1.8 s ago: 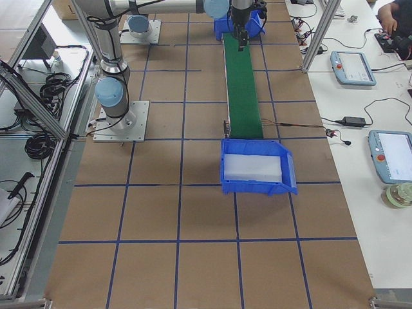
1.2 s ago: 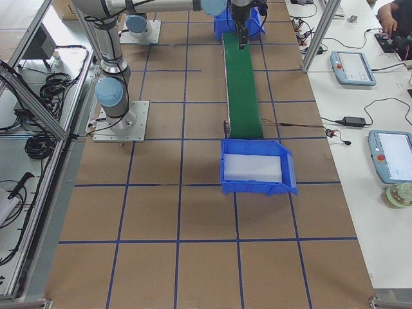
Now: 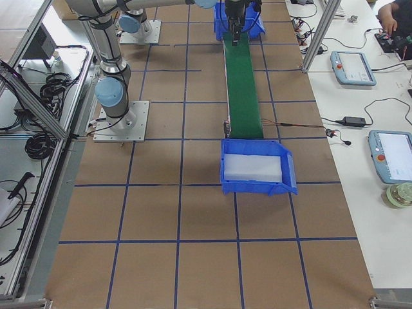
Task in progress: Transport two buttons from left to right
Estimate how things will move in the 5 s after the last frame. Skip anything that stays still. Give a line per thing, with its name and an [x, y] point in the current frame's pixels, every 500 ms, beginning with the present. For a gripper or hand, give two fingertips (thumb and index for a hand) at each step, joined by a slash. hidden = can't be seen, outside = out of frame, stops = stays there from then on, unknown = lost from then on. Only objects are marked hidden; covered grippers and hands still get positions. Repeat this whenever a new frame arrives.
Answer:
right gripper: [234, 35]/[234, 46] [234, 36]/[235, 46] [234, 37]/[235, 48] [231, 45]/[236, 57] [227, 53]/[237, 66] [224, 61]/[239, 75] [229, 77]/[246, 88] [234, 94]/[254, 101] [237, 103]/[258, 108] [238, 102]/[259, 105] [239, 102]/[260, 102]

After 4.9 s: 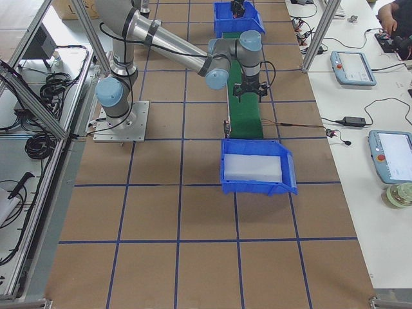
red push button: hidden hidden hidden [235, 10] [237, 18] [239, 28] [240, 34] [240, 36] stops
left gripper: [234, 15]/[239, 17] [233, 12]/[239, 13] [232, 8]/[238, 9] [232, 8]/[238, 8] [234, 17]/[241, 17] [236, 26]/[244, 26] [235, 31]/[247, 31] [232, 32]/[248, 32] outside outside outside

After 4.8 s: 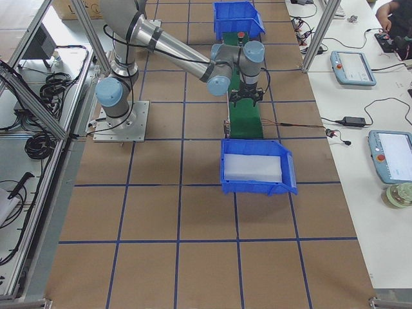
human hand: [390, 28]/[386, 32] outside outside outside outside outside [388, 37]/[382, 37] outside outside outside outside

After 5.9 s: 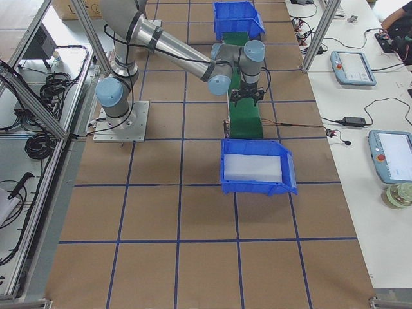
small grey part: [353, 19] [353, 19] [353, 19] [353, 19] [353, 19] [353, 19] [353, 19] [353, 19] [353, 17] [354, 13] [355, 10]
right gripper: [236, 106]/[255, 106] [236, 106]/[255, 106] [236, 106]/[255, 106] [236, 105]/[255, 104] [236, 101]/[255, 100] [236, 98]/[255, 96] [237, 94]/[256, 92] [237, 95]/[256, 94] [237, 97]/[256, 96] [237, 99]/[256, 98] [237, 100]/[255, 99]
human hand: outside outside outside outside outside outside [391, 26]/[386, 30] [370, 23]/[363, 23] [359, 19]/[351, 17] [357, 16]/[351, 13] [356, 14]/[352, 9]

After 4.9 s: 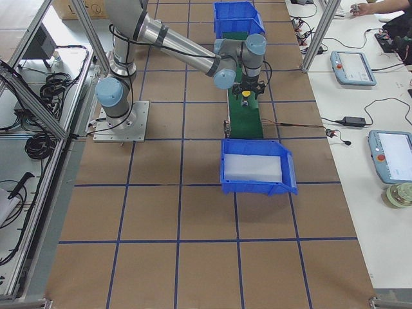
yellow push button: [246, 98] [246, 99] [252, 104] [259, 110] [263, 118] [260, 138] [257, 157] [254, 173] stops
red push button: hidden hidden hidden hidden [246, 79] [246, 81] [246, 82] [247, 84] [247, 86] [247, 88] [247, 89]
right gripper: [237, 100]/[256, 99] [238, 100]/[254, 100] [245, 105]/[260, 104] [253, 110]/[266, 109] [259, 118]/[270, 116] [255, 137]/[267, 136] [252, 157]/[264, 156] [249, 169]/[262, 168] [251, 150]/[268, 148] [253, 130]/[273, 127] [254, 119]/[276, 117]

